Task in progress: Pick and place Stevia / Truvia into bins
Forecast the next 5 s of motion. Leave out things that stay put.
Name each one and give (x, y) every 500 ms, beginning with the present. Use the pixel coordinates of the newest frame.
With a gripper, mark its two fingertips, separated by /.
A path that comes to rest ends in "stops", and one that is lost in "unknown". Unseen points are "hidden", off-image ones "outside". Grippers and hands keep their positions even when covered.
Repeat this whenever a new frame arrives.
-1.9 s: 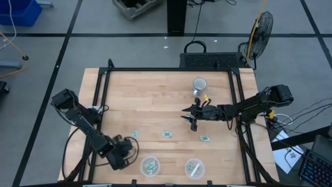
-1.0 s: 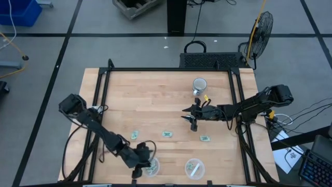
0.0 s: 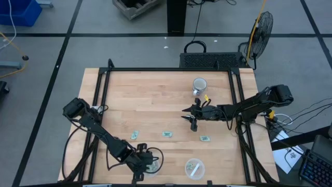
white and dark sweetener packet: (189, 118) (189, 118) (189, 118) (188, 119) (184, 121) (184, 123) (191, 135) (200, 153) (194, 164) (195, 169) (195, 170)
robot's left gripper: (149, 163)/(149, 169) (146, 150)/(146, 156) (142, 127)/(142, 133) (144, 121)/(145, 126) (145, 118)/(145, 123) (145, 118)/(145, 123) (145, 118)/(145, 123) (146, 118)/(147, 123) (149, 117)/(150, 122) stops
robot's right gripper: (181, 115)/(182, 110) (181, 115)/(182, 110) (185, 117)/(186, 112) (187, 117)/(188, 112) (186, 121)/(188, 115) (183, 122)/(184, 119) (181, 125)/(181, 125) (198, 151)/(198, 151) (191, 164)/(191, 164) (191, 167)/(191, 166) (192, 164)/(192, 161)

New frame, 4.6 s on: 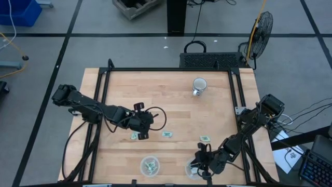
green sweetener packet: (205, 138) (205, 138) (205, 138) (205, 138) (205, 138) (204, 138) (203, 142) (193, 161) (191, 171) (194, 170) (195, 170)
robot's right gripper: (191, 167)/(191, 165) (193, 158)/(193, 155) (201, 143)/(202, 139) (201, 141)/(202, 136) (201, 139)/(202, 135) (202, 137)/(203, 135) (200, 140)/(200, 140) (191, 158)/(191, 158) (188, 170)/(188, 170) (193, 168)/(193, 167) (192, 168)/(191, 165)

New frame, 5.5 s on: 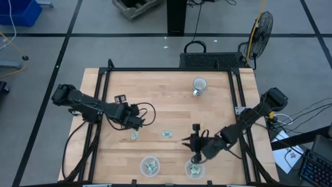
green sweetener packet: (134, 135) (134, 135) (135, 134) (135, 134) (136, 136) (142, 145) (148, 154) (151, 162) (151, 164) (153, 162) (156, 158)
robot's left gripper: (125, 106)/(126, 111) (131, 130)/(131, 134) (132, 131)/(133, 135) (133, 131)/(135, 134) (134, 130)/(135, 133) (137, 132)/(137, 132) (151, 144)/(151, 144) (153, 161)/(153, 162) (153, 162)/(153, 162) (155, 158)/(155, 158) (157, 157)/(157, 157)
robot's right gripper: (182, 143)/(182, 140) (181, 131)/(181, 129) (180, 129)/(180, 127) (178, 129)/(178, 126) (178, 130)/(178, 128) (177, 130)/(178, 127) (177, 129)/(178, 127) stops

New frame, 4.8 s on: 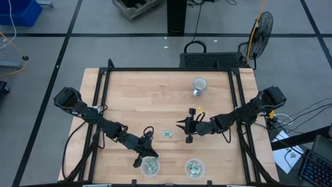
green sweetener packet: (155, 160) (158, 154) (161, 148) (161, 148) (154, 159) (149, 165) stops
robot's left gripper: (158, 157)/(158, 157) (159, 154)/(159, 154) (162, 148)/(162, 148) (166, 138)/(166, 138) (154, 161)/(153, 161) (152, 163)/(152, 163) (153, 159)/(152, 162) (155, 152)/(153, 155) (156, 132)/(155, 136) (157, 124)/(156, 127) (156, 123)/(156, 126)
robot's right gripper: (176, 124)/(177, 122) (179, 141)/(178, 139) (183, 149)/(182, 147) (182, 145)/(181, 142) (183, 144)/(182, 141) (182, 144)/(181, 142) (181, 144)/(180, 142) (177, 137)/(176, 135) (173, 137)/(172, 133) (169, 139)/(167, 133) (170, 140)/(167, 134)

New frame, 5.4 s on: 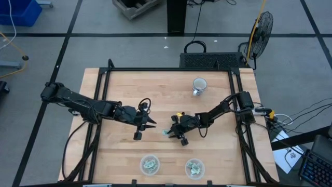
green sweetener packet: (167, 133) (167, 128) (187, 157) (192, 167) (194, 169) stops
robot's left gripper: (156, 123)/(156, 127) (156, 123)/(155, 127) (156, 123)/(155, 127) (156, 123)/(155, 127) (156, 123)/(156, 126) (155, 109)/(156, 112) (128, 94)/(128, 97) (121, 96)/(121, 99) (125, 99)/(125, 102) (126, 97)/(126, 99) (128, 99)/(129, 101)
robot's right gripper: (169, 136)/(167, 132) (167, 129)/(167, 129) (193, 162)/(193, 162) (196, 172)/(196, 171) (192, 171)/(191, 168) (188, 152)/(188, 149) (202, 125)/(202, 123) (215, 122)/(214, 119) (214, 112)/(214, 110) (215, 105)/(215, 103) (212, 104)/(212, 102)

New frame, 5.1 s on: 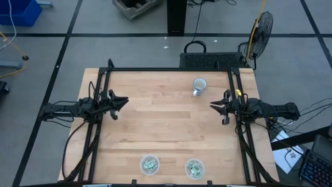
robot's right gripper: (212, 104)/(212, 102) (209, 110)/(209, 107) stops

